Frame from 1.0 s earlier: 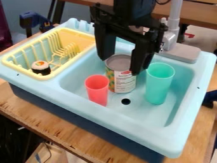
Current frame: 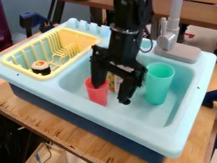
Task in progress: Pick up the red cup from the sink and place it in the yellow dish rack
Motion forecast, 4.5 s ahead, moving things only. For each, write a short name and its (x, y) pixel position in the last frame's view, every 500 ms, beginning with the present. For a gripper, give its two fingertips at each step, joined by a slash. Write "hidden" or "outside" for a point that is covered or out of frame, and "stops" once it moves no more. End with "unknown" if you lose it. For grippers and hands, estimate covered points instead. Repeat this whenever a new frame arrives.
red plastic cup: (97, 91) (97, 91) (97, 92) (88, 75) (75, 41) (69, 27) (69, 31) (72, 37) (75, 42) (77, 47)
black robot gripper: (98, 86)/(123, 102) (98, 88)/(116, 100) (99, 92)/(108, 99) (91, 74)/(96, 79) (78, 38)/(83, 42) (72, 24)/(77, 28) (71, 26)/(77, 30) (72, 28)/(82, 31) (73, 30)/(87, 33) (74, 31)/(91, 34)

